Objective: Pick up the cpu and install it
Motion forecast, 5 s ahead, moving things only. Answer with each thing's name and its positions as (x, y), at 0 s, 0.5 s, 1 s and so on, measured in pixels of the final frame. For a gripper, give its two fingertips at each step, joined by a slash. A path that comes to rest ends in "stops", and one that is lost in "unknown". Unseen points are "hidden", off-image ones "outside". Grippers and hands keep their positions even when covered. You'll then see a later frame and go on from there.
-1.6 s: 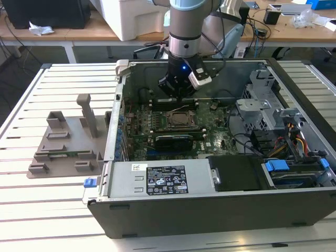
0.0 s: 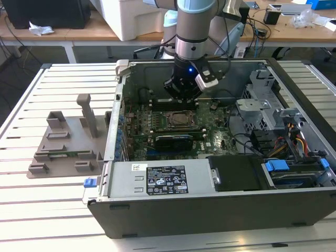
gripper: (183, 108)/(183, 108) (184, 110)/(183, 110) (185, 116)/(184, 116) (185, 114)/(185, 114) (185, 109)/(185, 109) (186, 105)/(186, 105) (186, 102)/(186, 102) (187, 99)/(186, 99) stops

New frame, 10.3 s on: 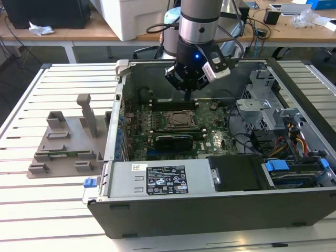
gripper: (187, 100)/(186, 100) (186, 101)/(186, 101) (186, 102)/(186, 102) (186, 104)/(186, 104) (186, 106)/(186, 106) (186, 109)/(186, 109) (187, 114)/(187, 114) (187, 119)/(186, 119) (185, 121)/(184, 121) stops

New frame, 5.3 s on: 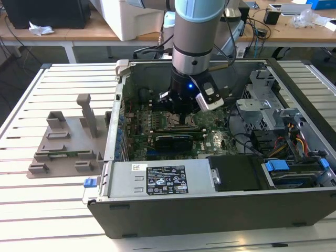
gripper: (182, 122)/(181, 122) (179, 123)/(179, 123) (177, 126)/(177, 126) (170, 127)/(170, 127) (166, 128)/(166, 128) (165, 129)/(165, 129) (165, 128)/(165, 128) (165, 128)/(165, 128) (165, 123)/(165, 123) (174, 118)/(174, 118) (181, 119)/(181, 119)

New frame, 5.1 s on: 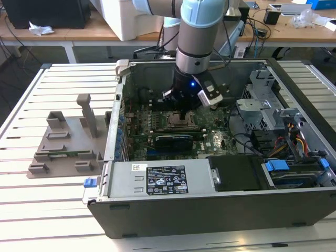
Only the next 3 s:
gripper: (182, 118)/(181, 118) (183, 111)/(183, 111) (184, 103)/(183, 103) (184, 96)/(184, 96) (185, 84)/(185, 85) (186, 76)/(186, 76) (186, 75)/(186, 75)

